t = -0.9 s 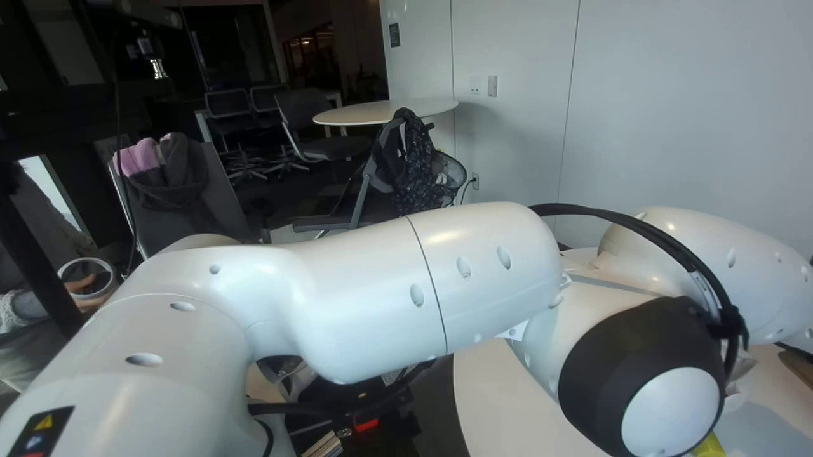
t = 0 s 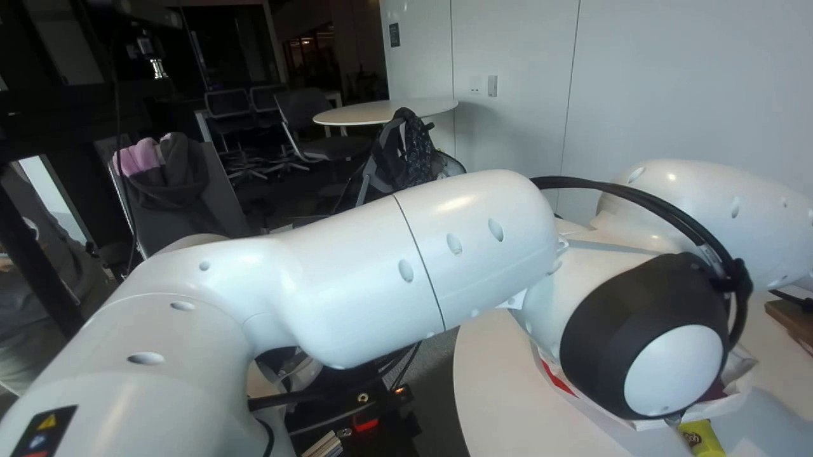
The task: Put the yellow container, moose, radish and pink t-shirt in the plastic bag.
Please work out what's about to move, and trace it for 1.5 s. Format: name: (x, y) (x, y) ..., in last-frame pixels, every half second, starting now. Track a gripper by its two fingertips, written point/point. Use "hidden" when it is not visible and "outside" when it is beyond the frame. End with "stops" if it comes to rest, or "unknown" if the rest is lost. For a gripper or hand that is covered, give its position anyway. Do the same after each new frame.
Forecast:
gripper: outside outside outside/(787, 322) (776, 329)/(707, 288)

